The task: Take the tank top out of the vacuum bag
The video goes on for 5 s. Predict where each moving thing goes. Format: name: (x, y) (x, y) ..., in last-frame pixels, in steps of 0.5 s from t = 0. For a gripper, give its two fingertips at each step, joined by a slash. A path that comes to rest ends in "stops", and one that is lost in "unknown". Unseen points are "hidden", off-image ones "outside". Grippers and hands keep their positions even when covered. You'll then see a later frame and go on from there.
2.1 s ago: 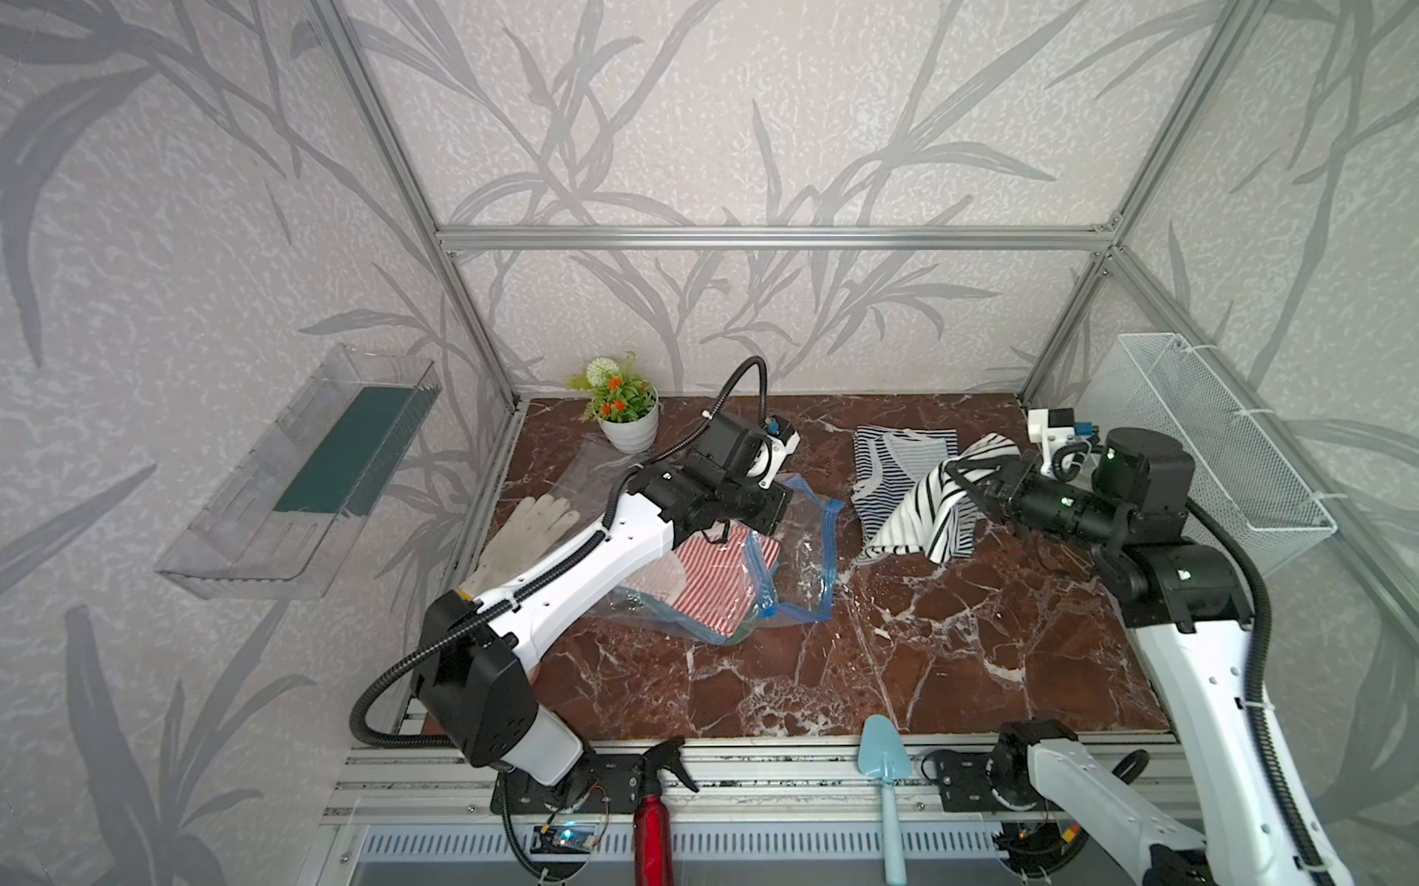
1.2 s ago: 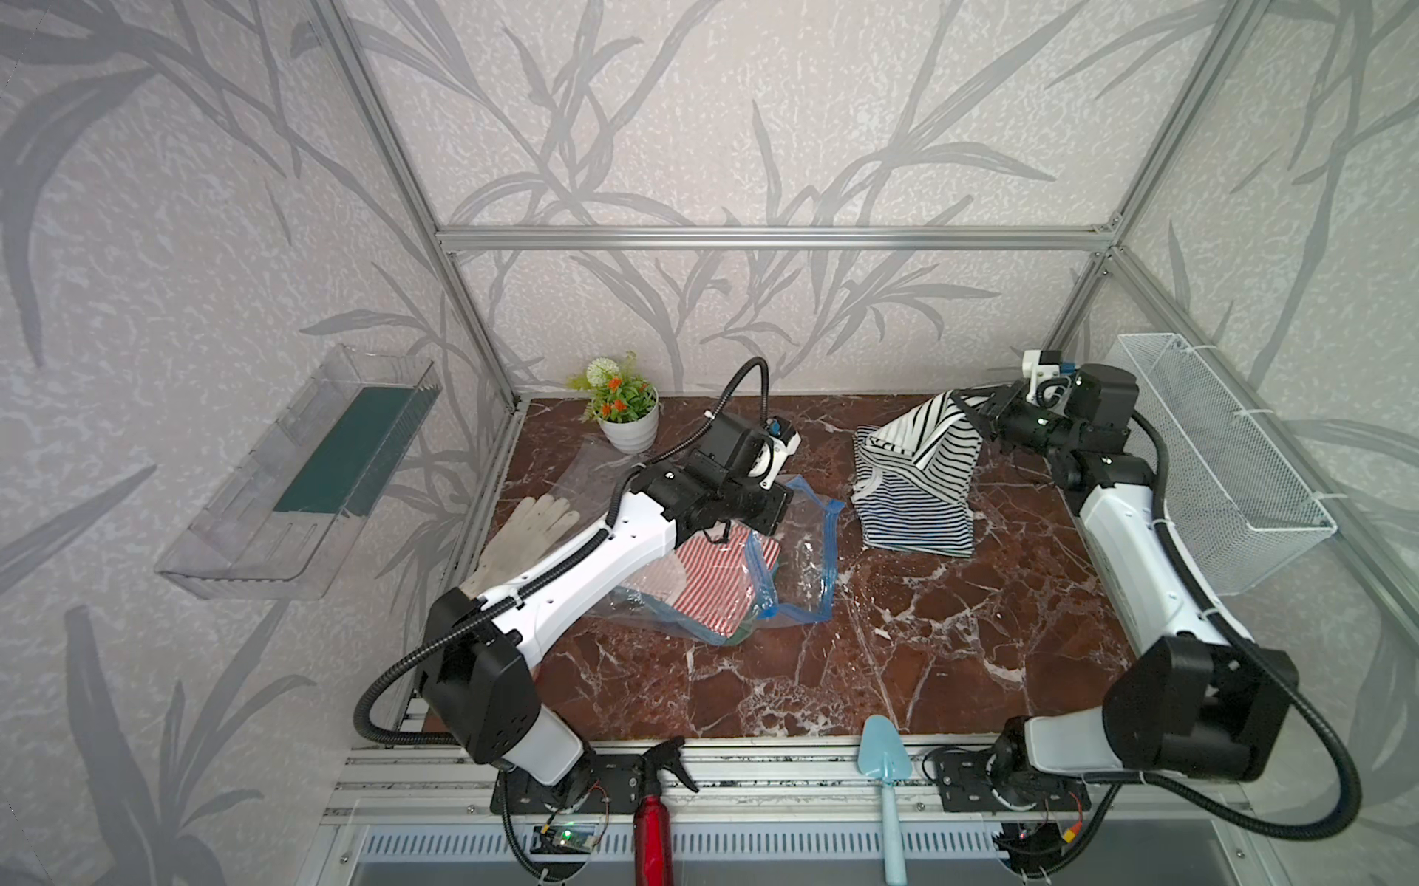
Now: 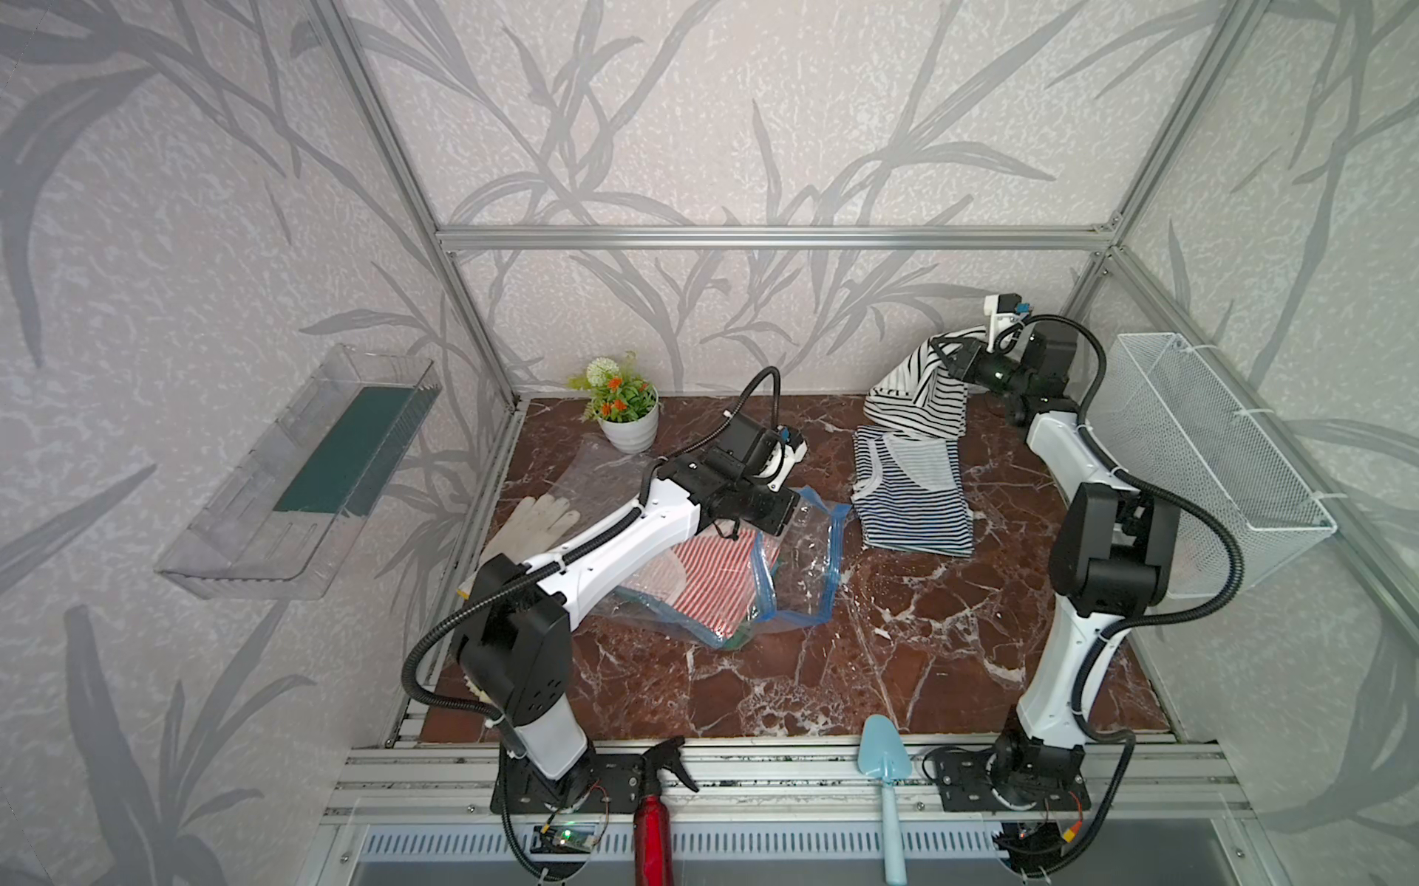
black-and-white striped tank top: (922, 392) (919, 396) (912, 406) (914, 427) (914, 452) (914, 469) (914, 472) stops
robot's right gripper: (934, 340)/(935, 340) (922, 346)/(923, 346) (924, 382)/(925, 382) (936, 396)/(937, 396) (943, 445)/(944, 446) (927, 508)/(929, 512) (948, 520)/(964, 532) (896, 504)/(916, 505) (892, 521)/(911, 516) (910, 528)/(931, 523) (916, 534)/(922, 533)

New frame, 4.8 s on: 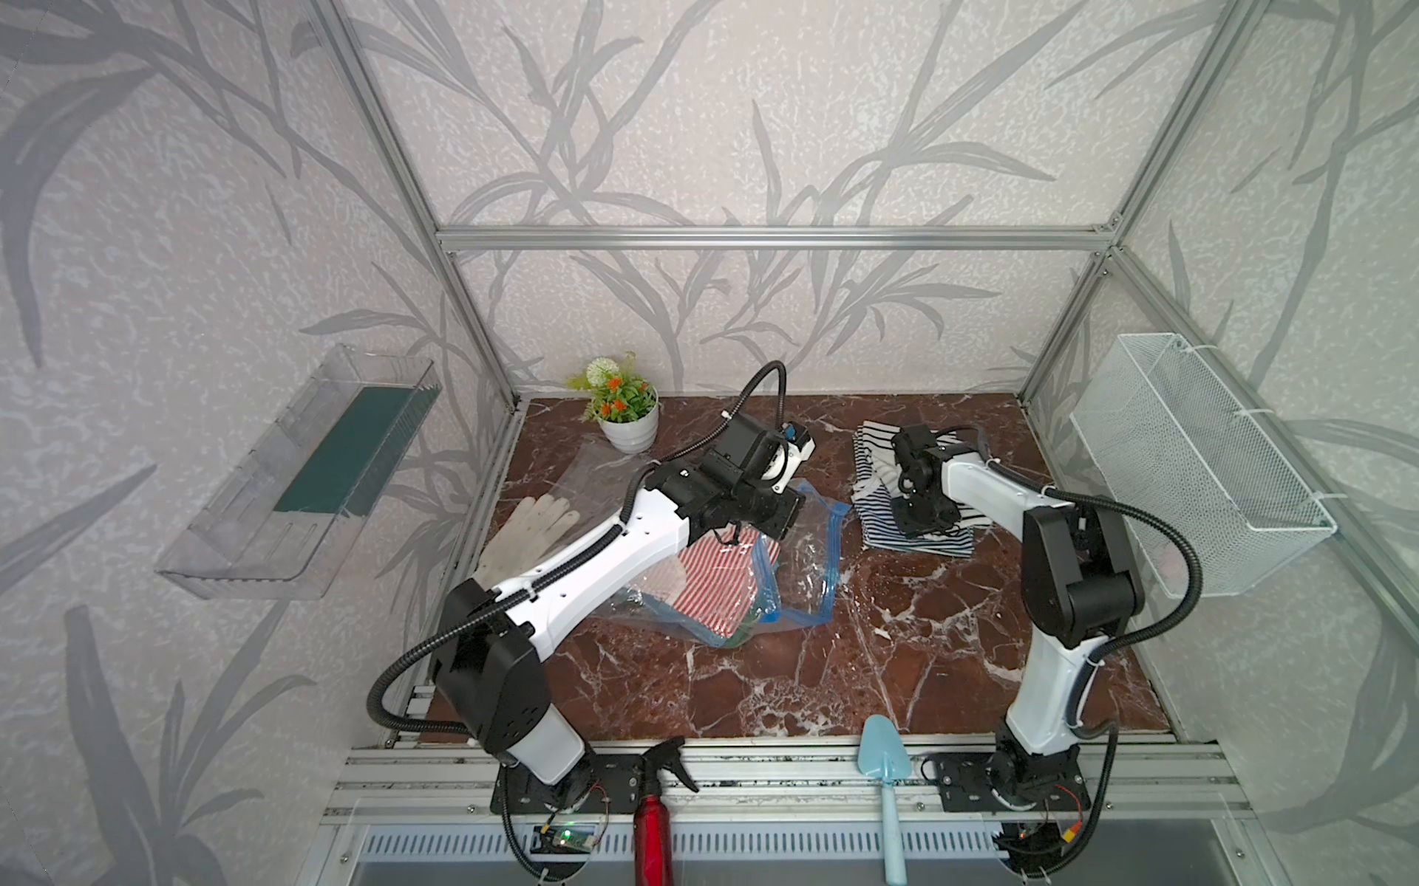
robot's right gripper: (910, 531)/(930, 527) (911, 531)/(914, 531) (895, 507)/(898, 507) (879, 532)/(900, 532) (943, 557)/(963, 566) (937, 561)/(954, 571) (942, 556)/(944, 557) (976, 530)/(981, 531) (903, 532)/(928, 533) (876, 552)/(894, 551) (882, 544)/(885, 544)

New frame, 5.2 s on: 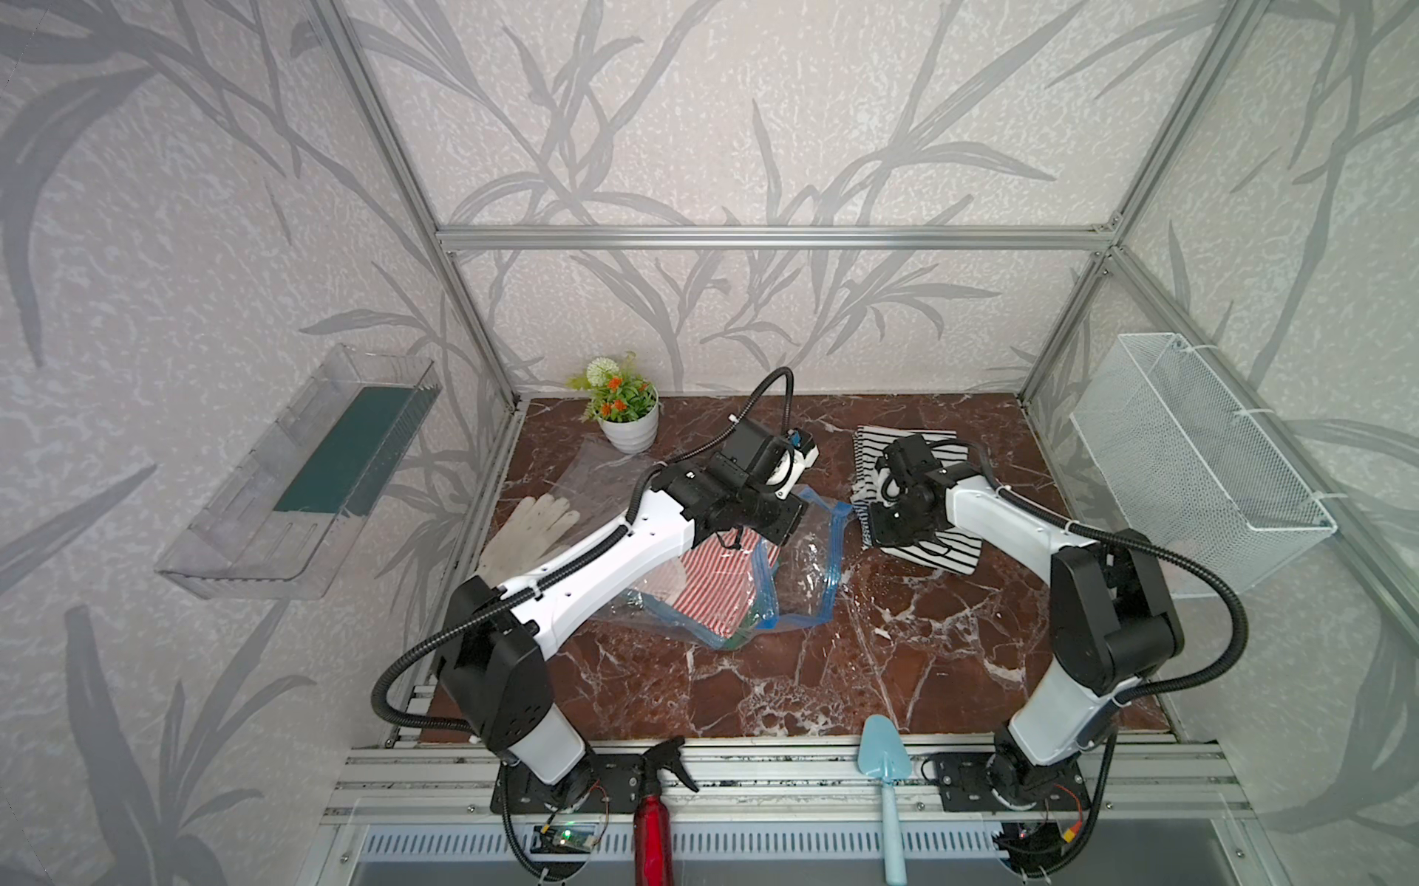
robot's right gripper: (875, 538)/(877, 538) (886, 478)/(910, 479) (916, 465)/(939, 467) (915, 468)/(939, 469) (911, 475)/(938, 479) (836, 550)/(861, 552) (808, 575)/(824, 575) (774, 584)/(789, 582) (748, 583)/(765, 583) stops

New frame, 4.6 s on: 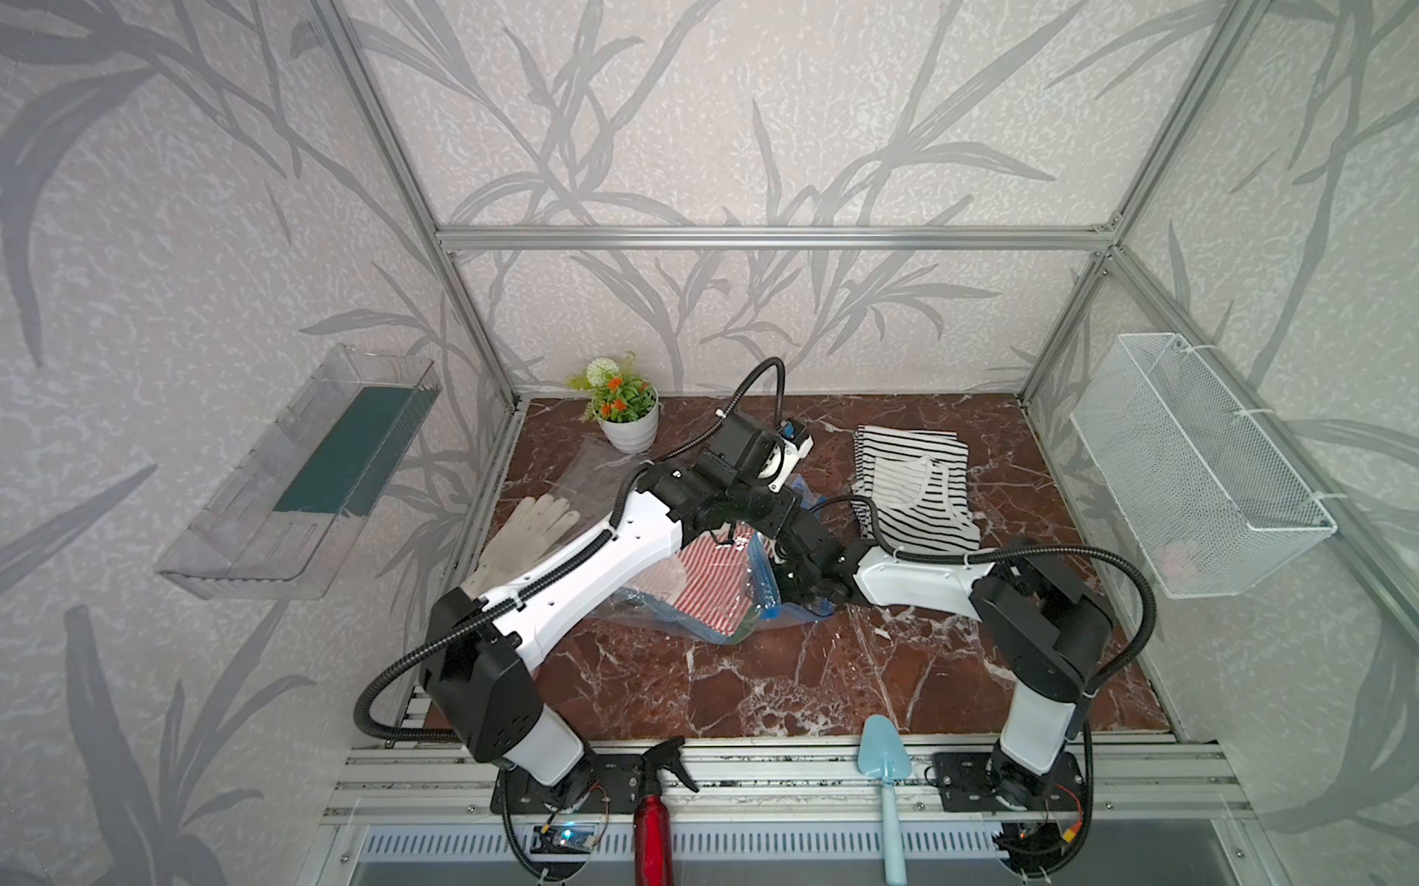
red-and-white striped tank top: (692, 574) (692, 574) (692, 574) (692, 574) (692, 574) (692, 574) (694, 572) (708, 567) (735, 568) (747, 571) (747, 571)
robot's right gripper: (740, 589)/(761, 590) (740, 589)/(757, 589) (740, 590)/(756, 590) (740, 591)/(755, 591) (737, 593)/(753, 594) (738, 590)/(745, 590) (747, 582)/(748, 582) (766, 564)/(767, 564) (826, 580)/(827, 581) (822, 591)/(845, 602) (817, 590)/(840, 605)

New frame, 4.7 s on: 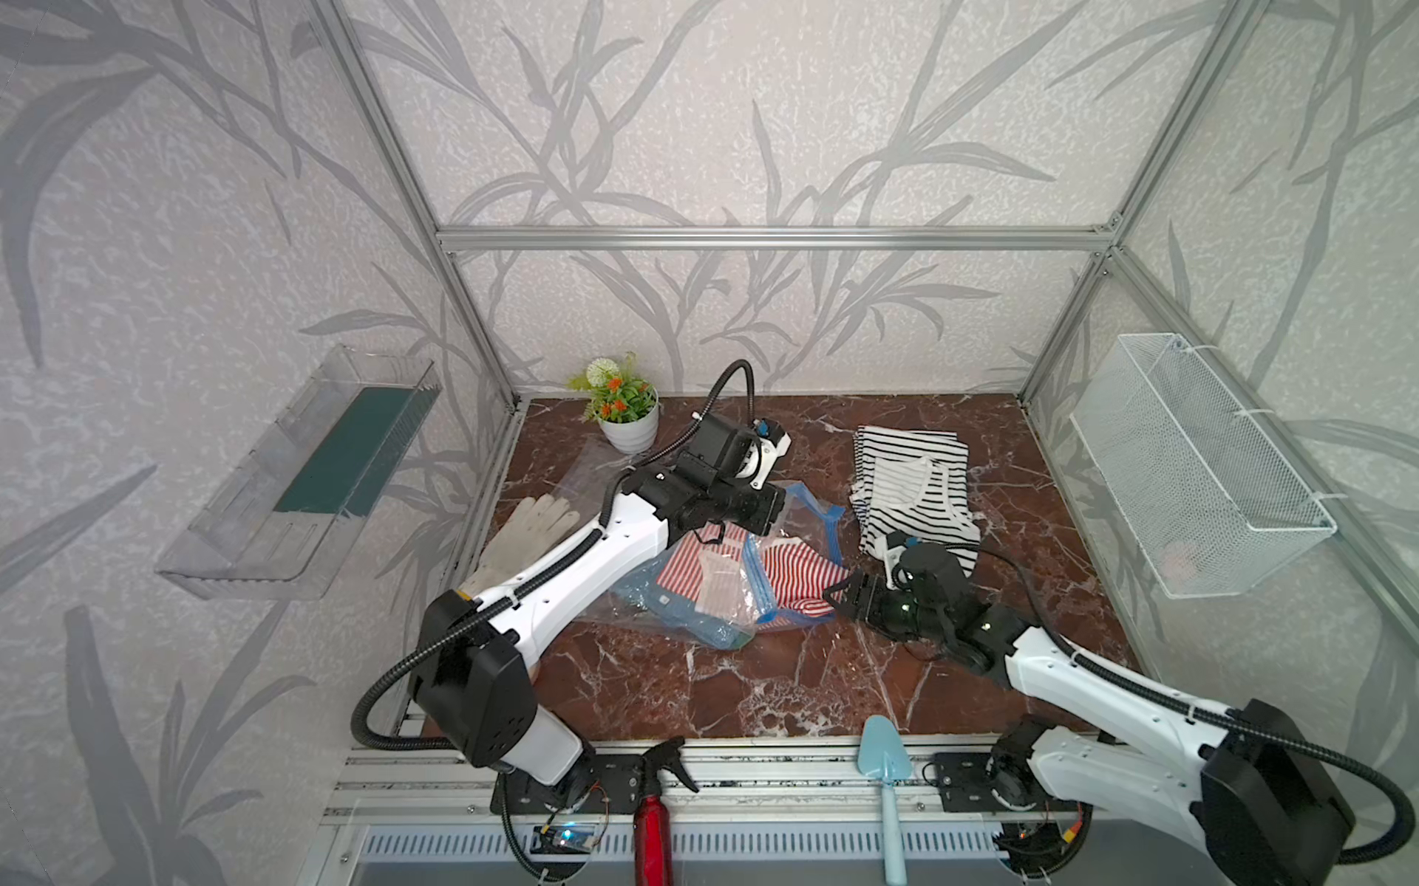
red-and-white striped tank top: (747, 571) (746, 571) (746, 571) (745, 571) (775, 569) (815, 567) (849, 569) (879, 564) (899, 547) (904, 487) (907, 446)
robot's right gripper: (824, 593)/(849, 607) (810, 585)/(830, 600) (803, 587)/(813, 595) (803, 580)/(805, 581) (821, 561)/(822, 562) (853, 560)/(854, 561) (880, 560)/(881, 562) (909, 538)/(911, 540) (939, 495)/(940, 497) (936, 432)/(937, 434) (946, 394)/(947, 395)

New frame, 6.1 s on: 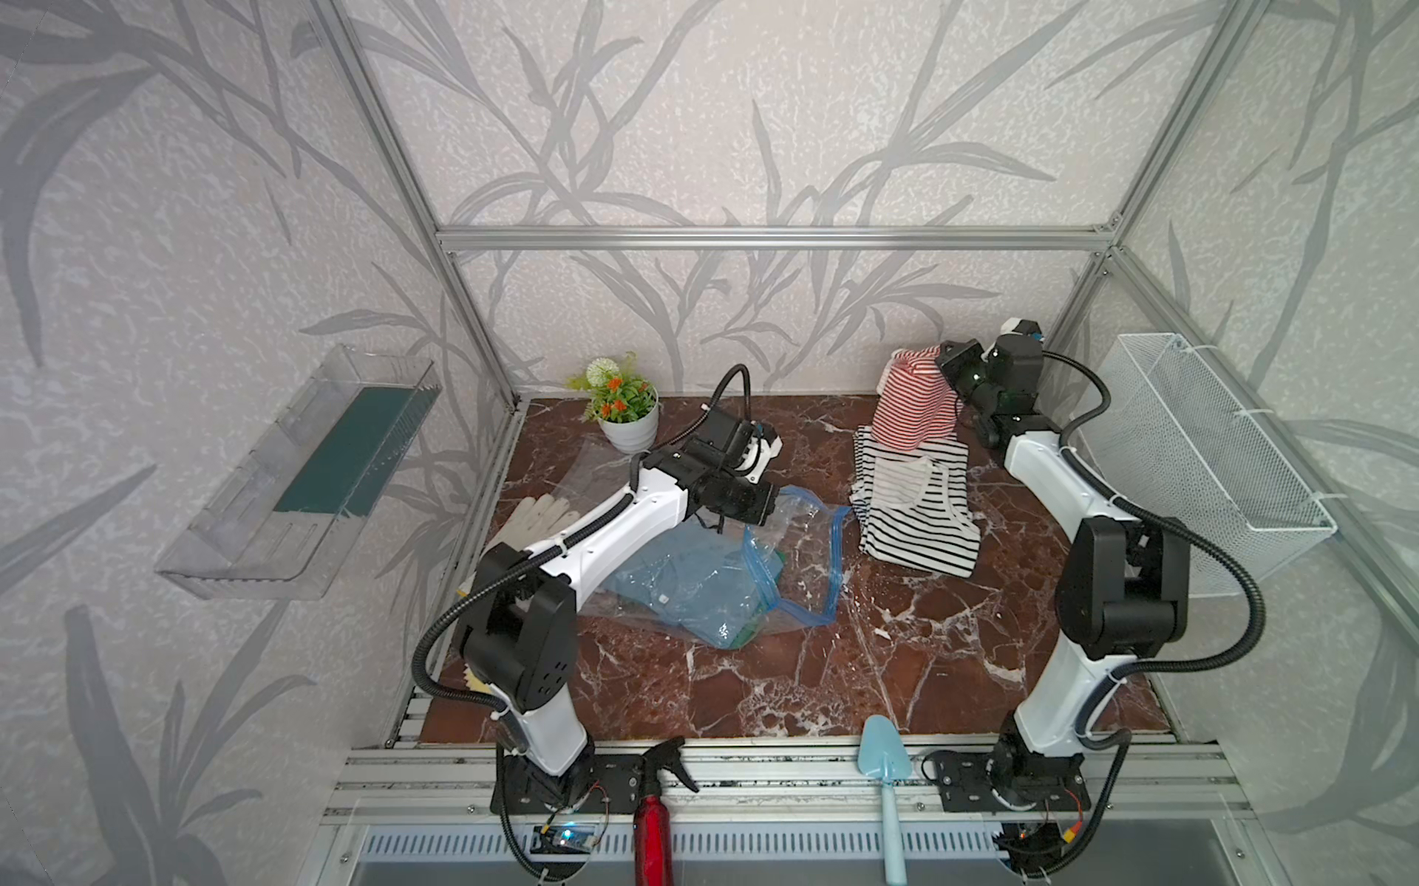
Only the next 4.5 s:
red-and-white striped tank top: (916, 399) (916, 394) (909, 421) (909, 450) (918, 470) (922, 485) (925, 498) stops
robot's right gripper: (946, 342)/(946, 344) (944, 345)/(945, 346) (942, 388)/(943, 389) (943, 423)/(944, 425) (937, 469)/(938, 470) (931, 506)/(933, 510) (931, 524)/(939, 539) (958, 549)/(976, 570) (891, 545)/(916, 546) (885, 544)/(908, 541)

